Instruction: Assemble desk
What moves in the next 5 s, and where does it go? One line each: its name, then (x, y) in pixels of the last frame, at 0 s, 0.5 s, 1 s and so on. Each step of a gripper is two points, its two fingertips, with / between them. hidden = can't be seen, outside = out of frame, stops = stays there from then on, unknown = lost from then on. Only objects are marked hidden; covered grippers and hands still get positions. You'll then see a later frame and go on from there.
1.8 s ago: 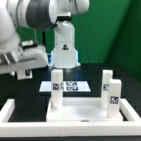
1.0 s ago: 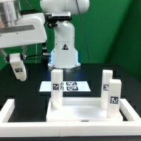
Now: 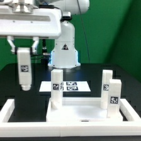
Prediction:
white desk leg: (25, 68) (36, 71) (47, 74) (55, 77) (52, 80) (54, 87) (55, 92) (54, 94) (54, 96) (55, 96) (56, 96)
gripper: (19, 54)/(30, 54) (55, 59)/(66, 59) (51, 57)/(62, 57) (48, 60)/(60, 60) (46, 64)/(58, 65) (49, 70)/(60, 71) (49, 76)/(60, 77) (49, 79)/(60, 79) (49, 82)/(60, 82) (43, 81)/(65, 83) (42, 81)/(66, 83)

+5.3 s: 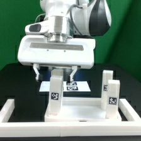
white desk leg: (56, 96) (57, 96) (57, 97) (57, 97) (57, 97) (58, 97) (62, 98) (62, 98) (61, 98) (60, 98) (63, 98)
white desk top with attached legs: (83, 110) (84, 110) (84, 110) (85, 110) (86, 109) (88, 110) (90, 111) (90, 111) (90, 111) (90, 111) (92, 110)
gripper: (42, 81)/(67, 83) (53, 82)/(77, 81) (43, 82)/(66, 81) (48, 82)/(62, 82) (51, 82)/(60, 83) (57, 83)/(59, 85) (57, 83)/(62, 86) (52, 84)/(70, 86) (47, 88)/(72, 86) (52, 87)/(68, 87) (59, 86)/(68, 88)

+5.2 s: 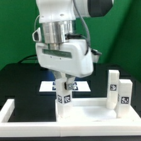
gripper: (62, 86)/(67, 89) (66, 86)/(65, 90) (61, 85)/(70, 91) (56, 86)/(75, 89) (56, 88)/(80, 88) (62, 87)/(71, 89) (67, 87)/(70, 90) (69, 87)/(69, 91) (62, 88)/(77, 92) (54, 90)/(77, 90) (60, 90)/(70, 91)

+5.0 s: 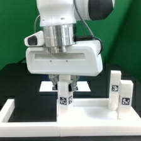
gripper: (60, 90)/(70, 91) (62, 89)/(68, 91) (66, 89)/(65, 93) (67, 89)/(66, 93) (65, 88)/(76, 93) (56, 91)/(77, 93) (61, 92)/(70, 93) (63, 91)/(67, 94) (65, 91)/(62, 94) (66, 90)/(61, 96) (71, 73)/(63, 79)

